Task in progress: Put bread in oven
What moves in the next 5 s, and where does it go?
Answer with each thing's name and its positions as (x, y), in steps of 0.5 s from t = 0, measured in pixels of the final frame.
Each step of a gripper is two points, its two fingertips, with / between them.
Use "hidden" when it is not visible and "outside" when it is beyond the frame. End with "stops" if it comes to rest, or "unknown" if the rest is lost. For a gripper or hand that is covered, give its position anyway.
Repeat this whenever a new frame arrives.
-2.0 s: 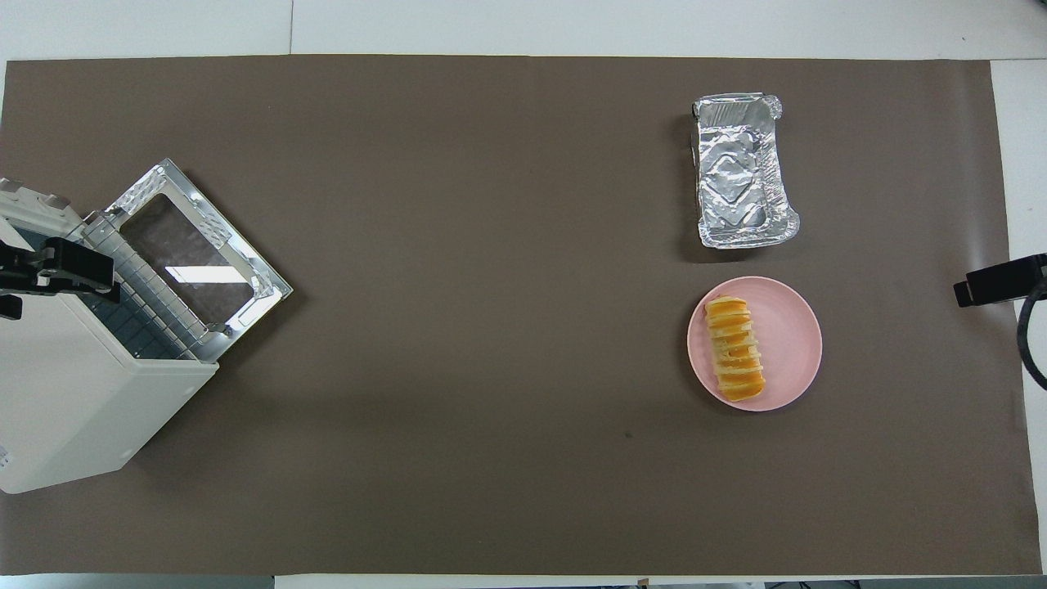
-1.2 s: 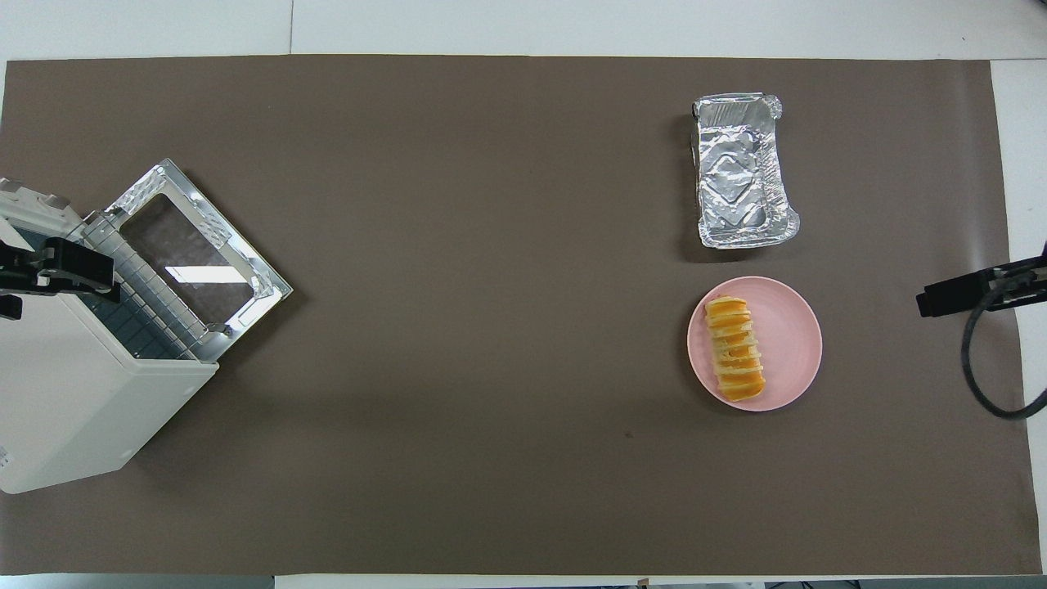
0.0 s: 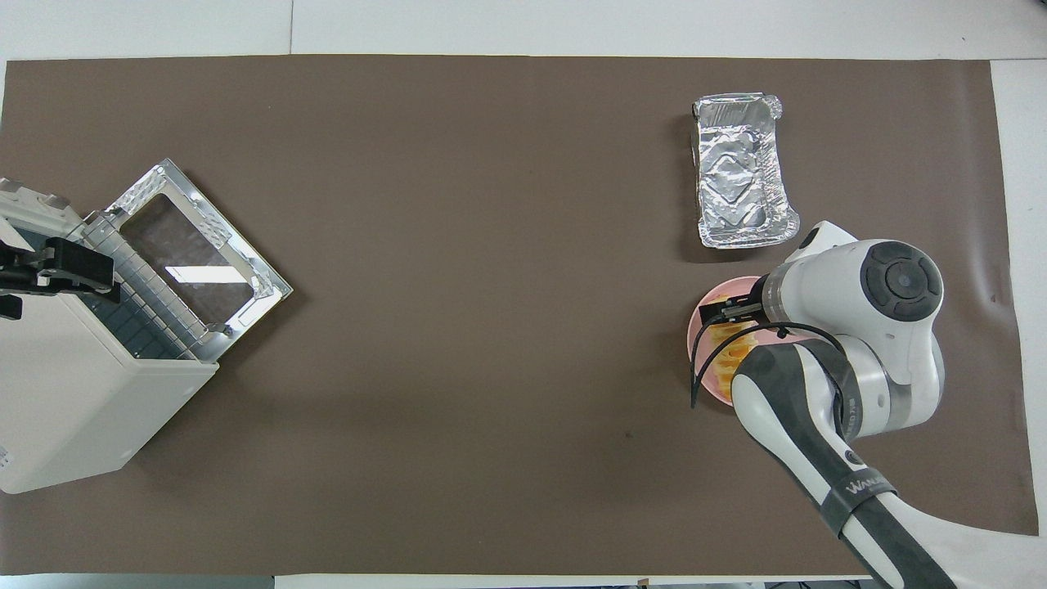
golden ridged bread: (736, 349) (736, 349) (736, 349) (736, 349) (753, 315) (783, 235) (743, 186) (739, 182) (746, 180) (748, 180) (754, 183)
robot's right gripper: (768, 302)/(711, 313) (765, 308)/(709, 318) (764, 308)/(708, 319) (742, 313)/(717, 317) (749, 290)/(741, 291) (781, 200)/(773, 201) (741, 148)/(734, 149) (738, 146)/(724, 148) (806, 145)/(752, 150) (808, 147)/(756, 154) (781, 164)/(760, 168)

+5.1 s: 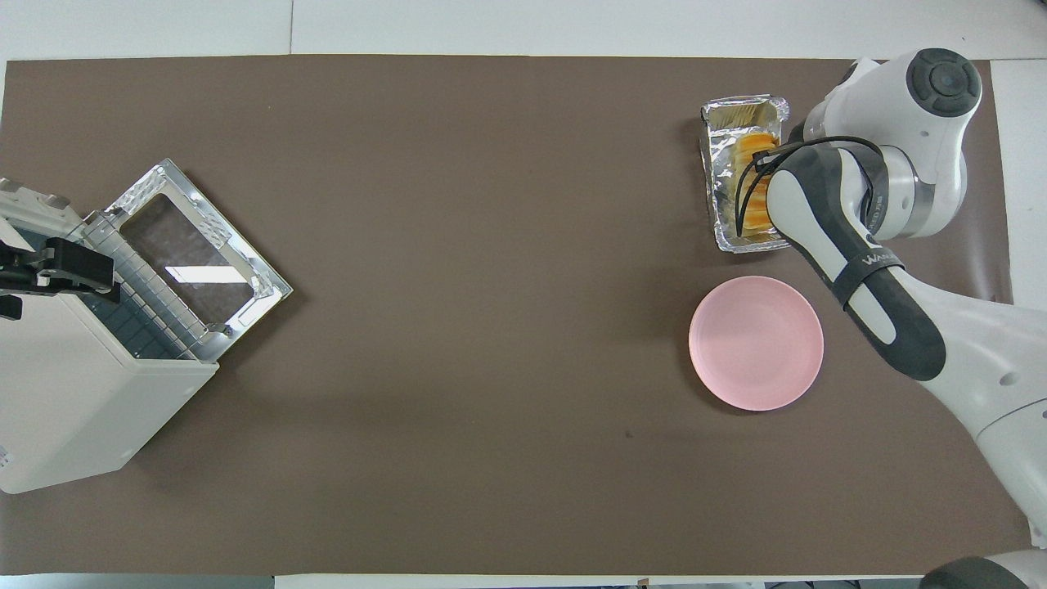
golden ridged bread: (756, 183) (759, 188) (721, 180) (554, 212) (456, 269) (453, 294) (453, 294) (453, 294) (453, 294) hidden hidden
aluminium foil tray: (753, 173) (745, 184) (703, 177) (533, 202) (433, 264) (440, 288) (440, 288) (440, 288) (440, 288) (442, 289) (415, 273)
robot's left gripper: (108, 292)/(15, 308) (108, 292)/(15, 308) (108, 292)/(15, 308) (108, 292)/(15, 308) (108, 292)/(15, 308) (108, 292)/(15, 308) (209, 266)/(119, 279) (461, 243)/(393, 250) (522, 278)/(462, 278) (518, 300)/(469, 303) (474, 289)/(473, 289)
robot's right gripper: (778, 164)/(763, 168) (773, 172)/(769, 173) (740, 166)/(736, 166) (551, 195)/(547, 195) (475, 256)/(471, 256) (481, 276)/(460, 278) (572, 245)/(509, 244) (790, 197)/(719, 206) (964, 233)/(879, 246) outside/(965, 278) outside/(974, 308)

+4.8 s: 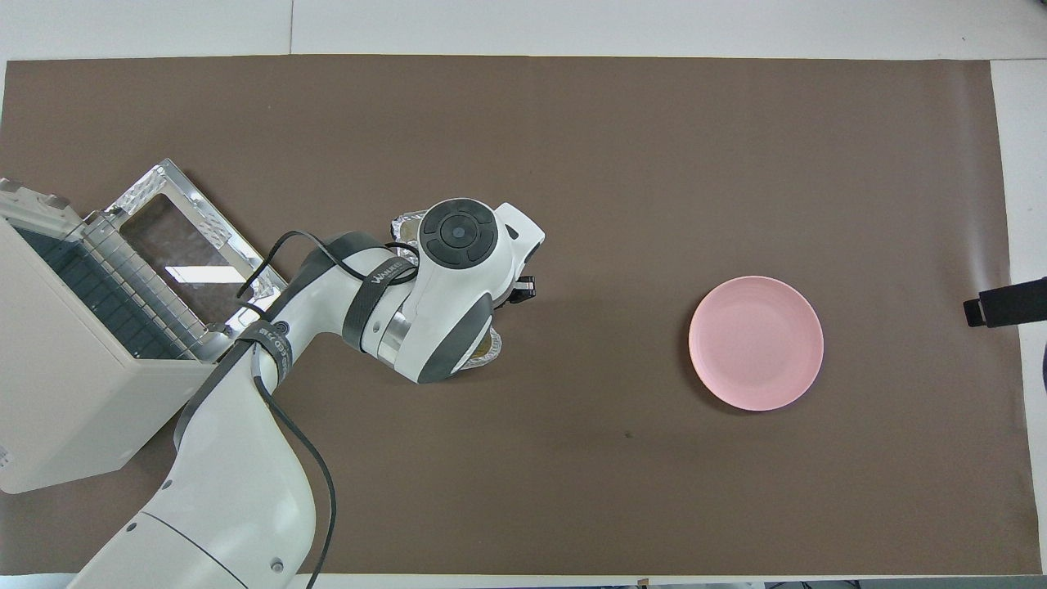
golden ridged bread: hidden (378, 252) (199, 230) (157, 258) (124, 279) stops
aluminium foil tray: (445, 290) (367, 247) (181, 230) (140, 256) (109, 274) stops
robot's left gripper: (499, 296)/(480, 297) (411, 251)/(410, 251) (223, 198)/(222, 199) (167, 231)/(165, 232) (145, 256)/(144, 257) (135, 258)/(134, 258) (156, 232)/(111, 264) (116, 176)/(52, 220) (82, 231)/outside (89, 261)/(2, 278) (88, 269)/outside
robot's right gripper: outside/(976, 312) outside/(969, 296) outside/(975, 288) outside/(977, 281) outside/(973, 282) outside/(983, 290) outside/(987, 292) outside/(992, 294) stops

